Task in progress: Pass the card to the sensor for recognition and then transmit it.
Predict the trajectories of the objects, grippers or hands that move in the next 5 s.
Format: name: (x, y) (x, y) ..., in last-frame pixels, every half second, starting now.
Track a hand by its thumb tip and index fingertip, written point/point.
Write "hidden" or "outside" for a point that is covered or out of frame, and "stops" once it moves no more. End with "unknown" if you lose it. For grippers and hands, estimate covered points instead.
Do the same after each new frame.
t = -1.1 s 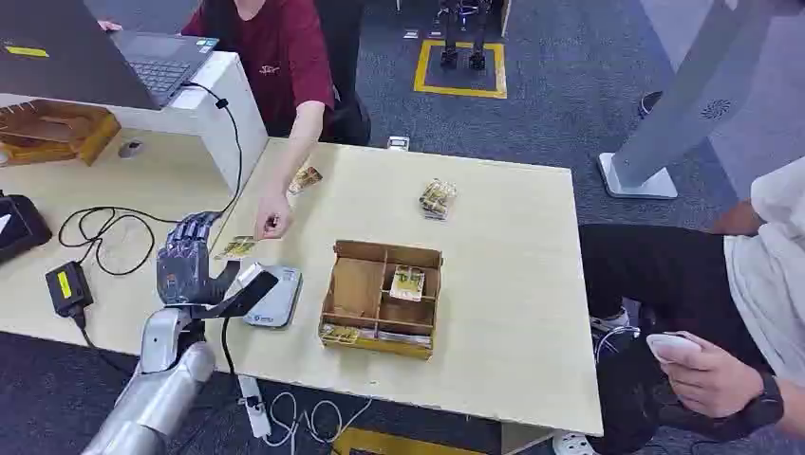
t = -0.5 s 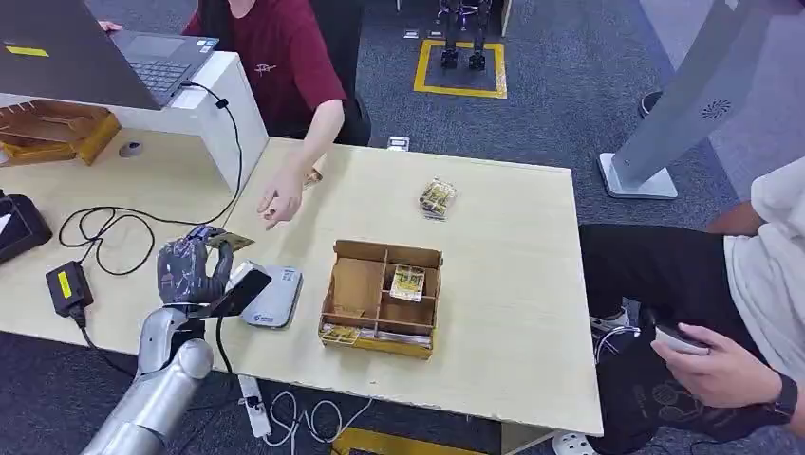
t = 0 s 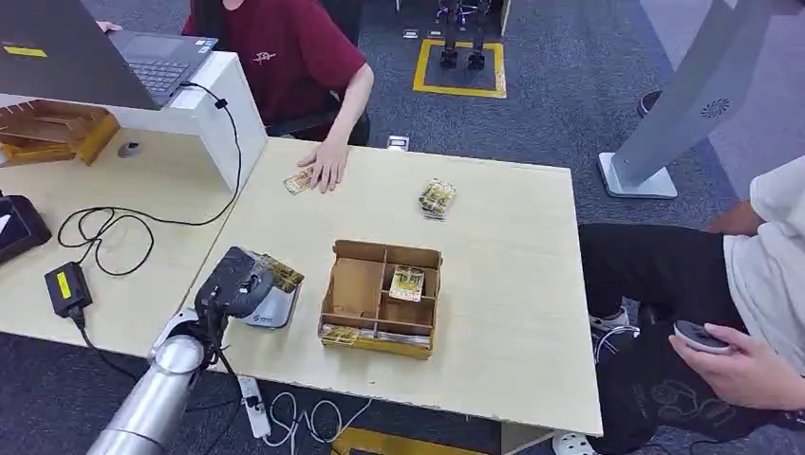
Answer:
yellow printed card: (275, 271) (253, 270) (258, 282) (258, 284) (265, 282) (267, 268) (243, 219) (226, 191) (234, 190) (313, 178) (307, 180)
white handheld controller: (702, 339) (679, 358) (682, 351) (666, 355) (662, 350) (675, 316) (653, 303) (635, 299) (648, 298) (786, 266) (774, 279)
left robot hand: (258, 268)/(255, 256) (239, 269)/(235, 258) (244, 279)/(241, 265) (245, 279)/(240, 264) (253, 281)/(249, 267) (252, 267)/(249, 253) (228, 223)/(222, 211) (218, 196)/(208, 185) (226, 197)/(218, 180) (274, 217)/(219, 166) (331, 308)/(321, 226)
middle human hand (red-shirted person): (298, 165)/(311, 186) (302, 168)/(311, 186) (304, 168)/(314, 184) (303, 171)/(312, 181) (304, 169)/(316, 179) (305, 171)/(317, 180) (276, 169)/(287, 183) (226, 165)/(234, 184) (244, 184)/(245, 194) (314, 167)/(321, 175) (314, 176)/(327, 187)
human hand (with watch) on the right: (706, 326)/(670, 338) (678, 344)/(650, 361) (680, 337)/(652, 352) (663, 340)/(638, 357) (658, 336)/(633, 351) (678, 300)/(645, 316) (649, 285)/(627, 304) (628, 284)/(610, 300) (645, 282)/(623, 302) (766, 258)/(760, 280) (750, 266)/(750, 289)

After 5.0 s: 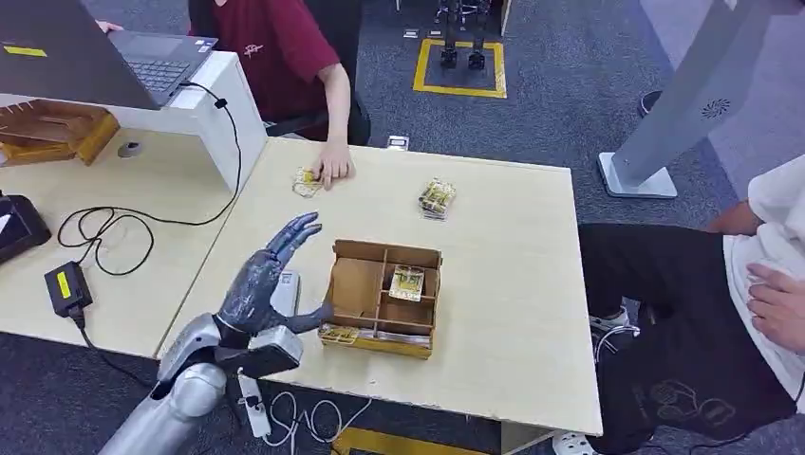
yellow printed card: (340, 334) (340, 334) (340, 334) (340, 334) (340, 334) (340, 334) (339, 330) (330, 308) (289, 216) (273, 178) (279, 177)
white handheld controller: (774, 279) (743, 295) (724, 295) (707, 298) (698, 305) (701, 305) (745, 270) (764, 243) (687, 249) (653, 256) (648, 303)
left robot hand: (331, 308)/(321, 226) (342, 358)/(351, 295) (344, 366)/(354, 305) (346, 365)/(355, 303) (343, 361)/(351, 299) (342, 357)/(351, 308) (342, 344)/(346, 314) (334, 315)/(334, 301) (295, 222)/(294, 209) (277, 184)/(276, 171) (276, 185)/(269, 157)
middle human hand (red-shirted person): (314, 176)/(327, 187) (287, 167)/(317, 187) (289, 168)/(313, 183) (293, 170)/(309, 176) (303, 166)/(307, 175) (301, 162)/(306, 175) (296, 162)/(301, 177) (290, 157)/(297, 176) (281, 132)/(293, 163) (279, 146)/(287, 172) (288, 171)/(288, 183)
human hand (with watch) on the right: (750, 266)/(750, 289) (718, 282)/(722, 303) (704, 285)/(706, 305) (688, 289)/(691, 309) (680, 299)/(680, 317) (687, 302)/(683, 317) (730, 266)/(723, 284) (749, 239)/(740, 259) (673, 248)/(669, 266) (639, 257)/(636, 274) (637, 295)/(634, 315)

